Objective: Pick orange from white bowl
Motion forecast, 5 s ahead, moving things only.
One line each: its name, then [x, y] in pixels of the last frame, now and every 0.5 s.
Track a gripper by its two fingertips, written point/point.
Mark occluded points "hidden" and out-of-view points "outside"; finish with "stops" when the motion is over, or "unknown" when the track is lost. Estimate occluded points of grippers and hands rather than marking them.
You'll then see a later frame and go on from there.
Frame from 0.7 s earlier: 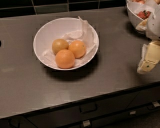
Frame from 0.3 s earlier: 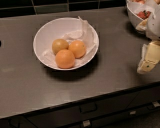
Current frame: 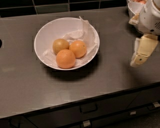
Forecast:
robot gripper: [134, 65]/[131, 23] [115, 52]/[108, 11] [107, 46]/[99, 7] [103, 46]/[95, 7] [97, 46]/[86, 9] [89, 45]/[79, 15] [85, 45]/[77, 20] [84, 47]/[77, 25] [83, 49]/[76, 30] [82, 50]/[75, 33] [81, 51]/[74, 34]

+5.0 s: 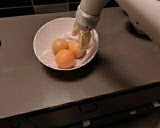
robot gripper: [81, 51]/[74, 34] [80, 52]/[73, 36] [79, 53]/[73, 38] [79, 54]/[73, 39] [79, 55]/[72, 40] [79, 56]/[72, 41] [80, 57]/[75, 42] [80, 58]/[75, 43] [79, 58]/[75, 44] [79, 57]/[75, 44] [79, 56]/[75, 42]

